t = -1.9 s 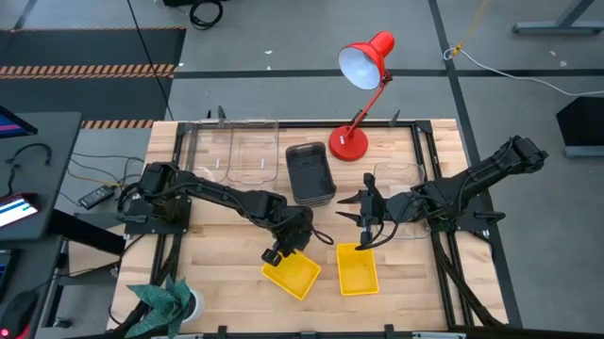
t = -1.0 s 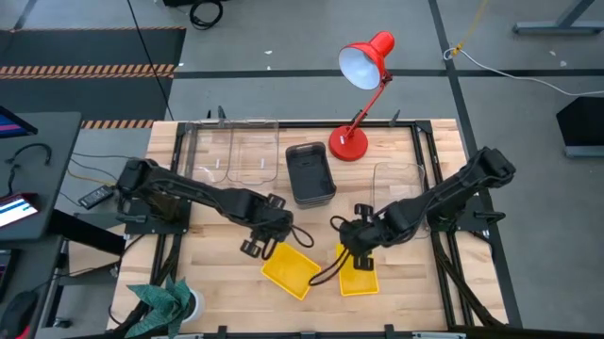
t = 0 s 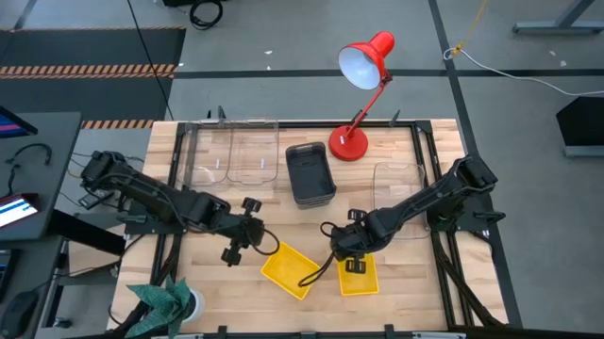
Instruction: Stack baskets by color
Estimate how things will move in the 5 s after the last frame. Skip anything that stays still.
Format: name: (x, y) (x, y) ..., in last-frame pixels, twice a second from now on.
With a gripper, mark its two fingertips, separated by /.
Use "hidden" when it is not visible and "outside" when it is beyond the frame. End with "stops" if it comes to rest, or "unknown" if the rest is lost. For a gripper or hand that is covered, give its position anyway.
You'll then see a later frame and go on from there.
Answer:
yellow basket: (357, 268) (357, 268) (348, 265) (334, 261) (307, 259) (296, 263) (300, 266) (304, 267) stops
yellow basket: (291, 271) (291, 271) (291, 271) (291, 271) (291, 271) (291, 271) (296, 270) (304, 269) stops
robot's left gripper: (260, 233)/(259, 238) (260, 234)/(258, 239) (258, 236)/(256, 241) (255, 235)/(253, 242) (250, 234)/(248, 242) (242, 222)/(240, 229) (241, 220)/(240, 227) (241, 220)/(239, 227) (241, 220)/(239, 227) (245, 218)/(244, 225) (246, 214)/(246, 218)
robot's right gripper: (348, 249)/(348, 241) (347, 250)/(347, 240) (347, 248)/(347, 247) (329, 237)/(329, 236) (300, 236)/(300, 235) (285, 242)/(284, 241) (290, 251)/(290, 250) (294, 256)/(291, 253) (296, 254)/(290, 246) (316, 235)/(312, 226) (346, 233)/(344, 224)

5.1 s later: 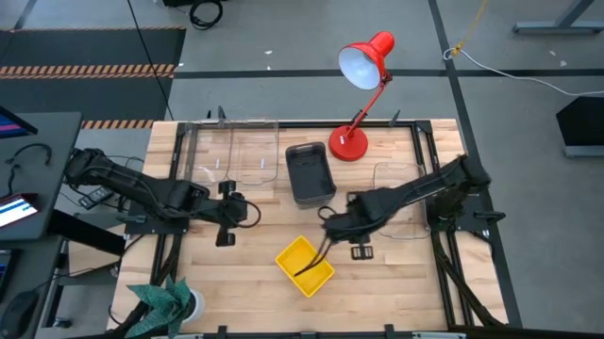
clear plastic container: (400, 201) (400, 201) (400, 201) (399, 200) (393, 186) (329, 167) (275, 143) (258, 123) (258, 129) (259, 135) (260, 141)
robot's left gripper: (247, 214)/(247, 218) (248, 212)/(248, 217) (247, 212)/(247, 219) (247, 212)/(246, 219) (247, 214)/(247, 220) (238, 207)/(237, 213) (231, 193)/(231, 198) (226, 186)/(227, 191) (221, 180)/(221, 184) (221, 186)/(221, 189) (222, 186)/(222, 189)
robot's right gripper: (354, 235)/(353, 225) (383, 239)/(385, 228) (398, 242)/(400, 229) (401, 240)/(401, 239) (389, 229)/(389, 229) (355, 218)/(355, 218) (290, 187)/(290, 186) (267, 164)/(267, 163) (252, 154)/(252, 154) (258, 169)/(258, 169) (267, 173)/(267, 172)

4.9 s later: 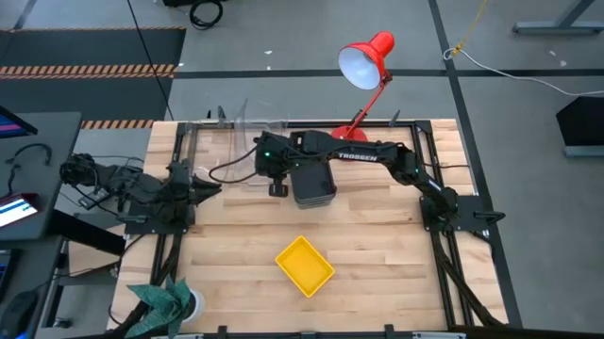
clear plastic container: (260, 140) (261, 144) (263, 145) (263, 145) (263, 145) (263, 145) (263, 145) (263, 145) (259, 147) (262, 151) (267, 155)
robot's left gripper: (222, 187)/(222, 189) (222, 187)/(222, 189) (223, 182)/(224, 185) (241, 175)/(243, 180) (254, 166)/(257, 174) (266, 166)/(269, 177) (271, 174)/(272, 182) (268, 180)/(269, 182) (270, 176)/(270, 176) (275, 177)/(276, 178) (278, 182)/(278, 182)
robot's right gripper: (267, 173)/(267, 172) (271, 175)/(271, 172) (268, 173)/(268, 164) (297, 178)/(298, 168) (305, 196)/(305, 186) (312, 193)/(313, 183) (322, 196)/(324, 187) (328, 211)/(329, 202) stops

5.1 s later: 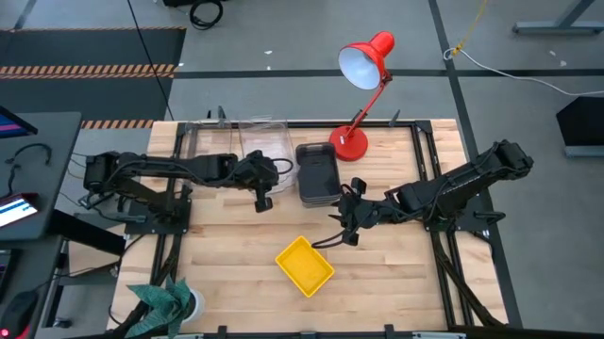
clear plastic container: (206, 153) (206, 153) (206, 153) (206, 153) (206, 153) (205, 153) (202, 146) (195, 122) (232, 129) (253, 140) (257, 152)
robot's left gripper: (278, 183)/(278, 184) (261, 175)/(263, 184) (224, 175)/(226, 182) (209, 174)/(213, 186) (208, 180)/(211, 190) (209, 184)/(211, 190) (210, 181)/(210, 181) (215, 159)/(215, 159) (239, 161)/(239, 161) (267, 176)/(267, 176) (265, 187)/(266, 188)

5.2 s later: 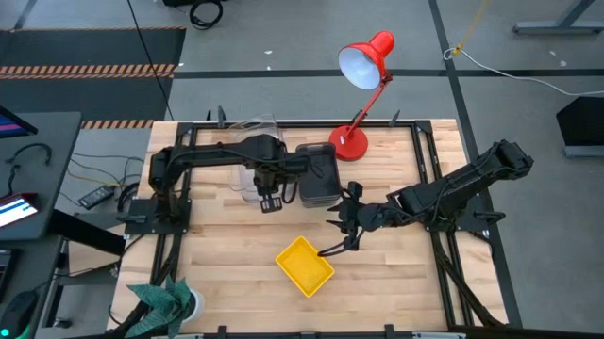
robot's left gripper: (266, 191)/(266, 191) (271, 181)/(272, 191) (279, 178)/(280, 187) (269, 186)/(269, 194) (253, 191)/(252, 198) (243, 196)/(242, 203) (240, 203)/(238, 210) (233, 211)/(231, 218) (228, 228)/(223, 234) stops
robot's right gripper: (327, 221)/(328, 211) (328, 221)/(329, 212) (344, 215)/(345, 207) (352, 211)/(352, 203) (365, 211)/(364, 203) (371, 208)/(369, 200) stops

